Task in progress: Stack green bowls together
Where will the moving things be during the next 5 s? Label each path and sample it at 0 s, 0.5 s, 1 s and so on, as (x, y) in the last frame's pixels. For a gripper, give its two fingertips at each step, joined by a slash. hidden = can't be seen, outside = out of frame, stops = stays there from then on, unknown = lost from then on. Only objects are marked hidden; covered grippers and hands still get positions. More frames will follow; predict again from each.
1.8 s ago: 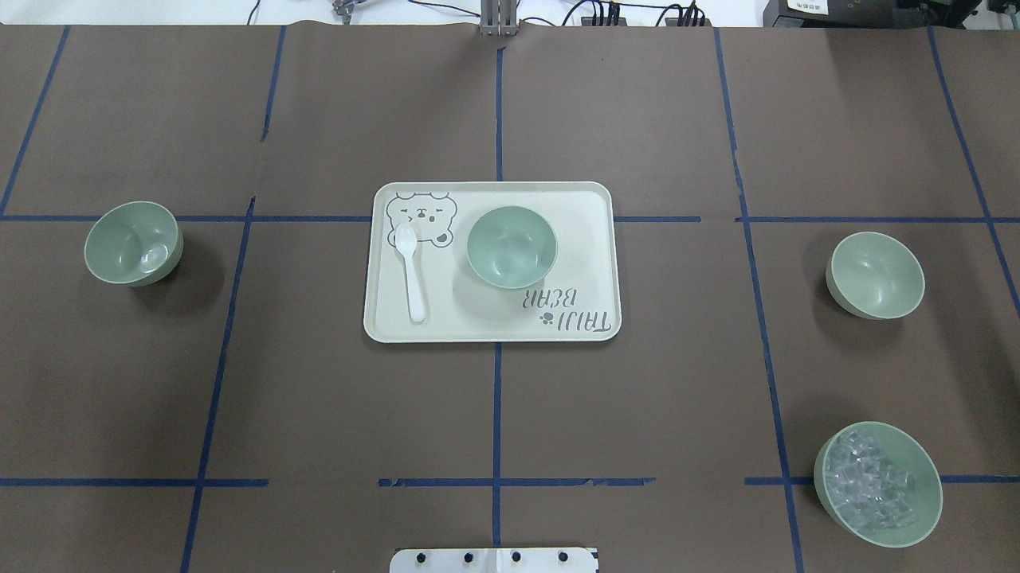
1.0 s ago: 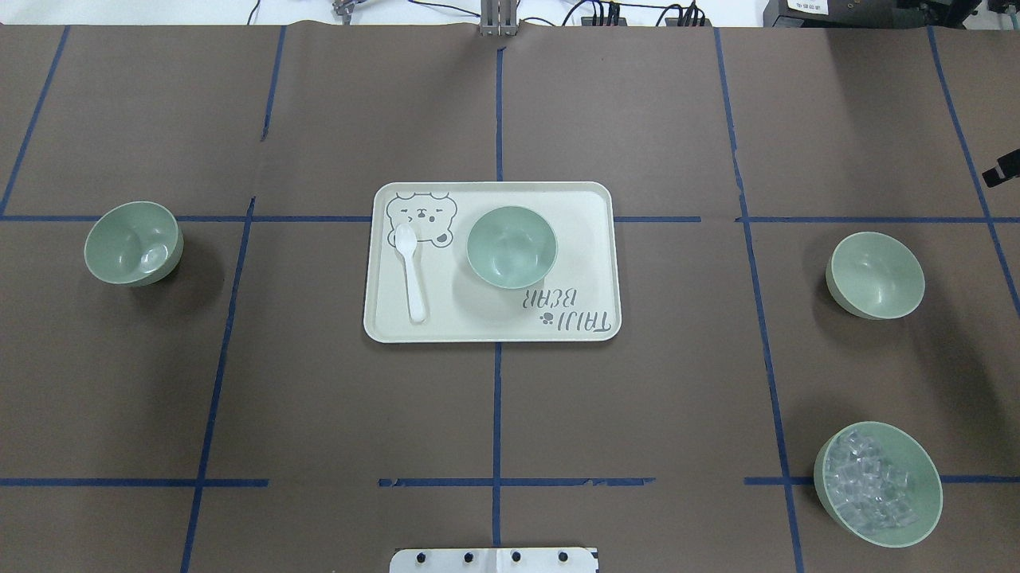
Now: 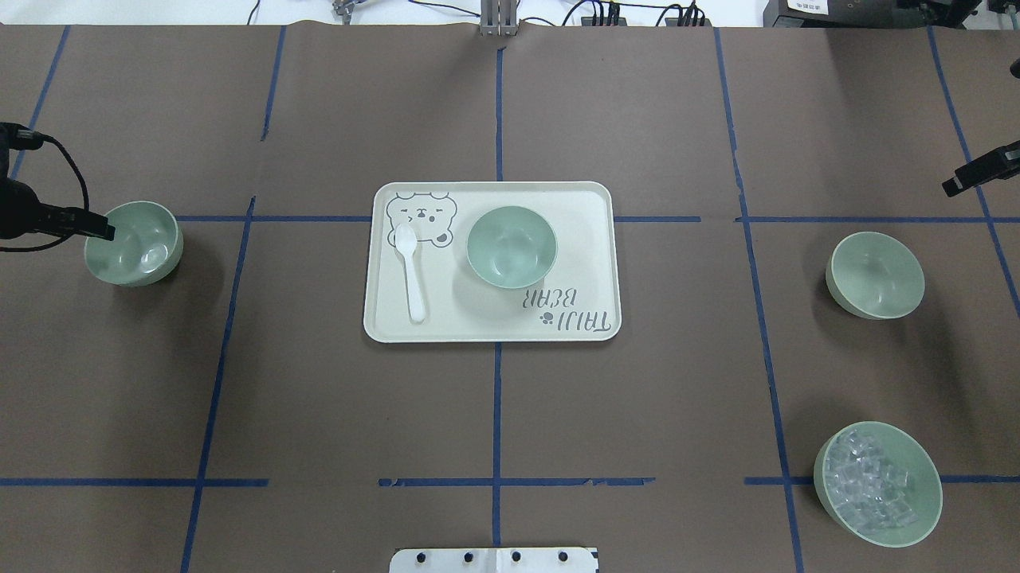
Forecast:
empty green bowl: (134, 244) (140, 244) (241, 221) (358, 196) (472, 174) (502, 210) (515, 240) stops
robot's left gripper: (64, 229)/(112, 233) (90, 237)/(117, 239) (122, 217)/(124, 217) (247, 159)/(250, 159) (420, 184)/(423, 183) (469, 226)/(471, 225) (472, 251)/(475, 250) (468, 256)/(474, 254) (390, 223)/(441, 218) (143, 127)/(205, 143) outside
robot's right gripper: (946, 192)/(997, 176) (946, 192)/(997, 176) (946, 191)/(996, 174) (944, 188)/(995, 172) (944, 187)/(995, 172) (944, 187)/(995, 172) (944, 187)/(995, 171) (944, 188)/(995, 172) (941, 188)/(992, 173) (941, 206)/(992, 192) (937, 221)/(989, 210)

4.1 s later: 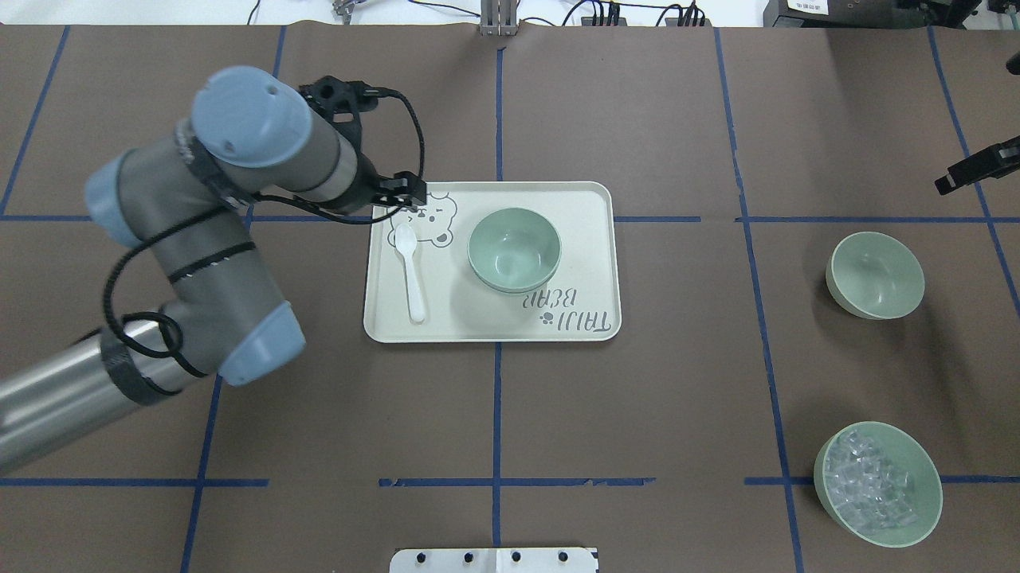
empty green bowl: (875, 275) (875, 275) (875, 275) (875, 275) (873, 276) (853, 270) (783, 239) (651, 194) (539, 214) (519, 235) (514, 242)
robot's left gripper: (355, 206)/(411, 204) (74, 111)/(136, 132) outside outside outside outside outside outside stops
robot's right gripper: (939, 190)/(990, 175) (941, 210)/(992, 196) (935, 224)/(988, 213) (917, 255)/(970, 242) (894, 280)/(932, 268) (902, 275)/(905, 274) (831, 231)/(834, 231) (692, 188)/(695, 188) (584, 214)/(587, 214) (557, 239)/(560, 239) (561, 244)/(565, 244)

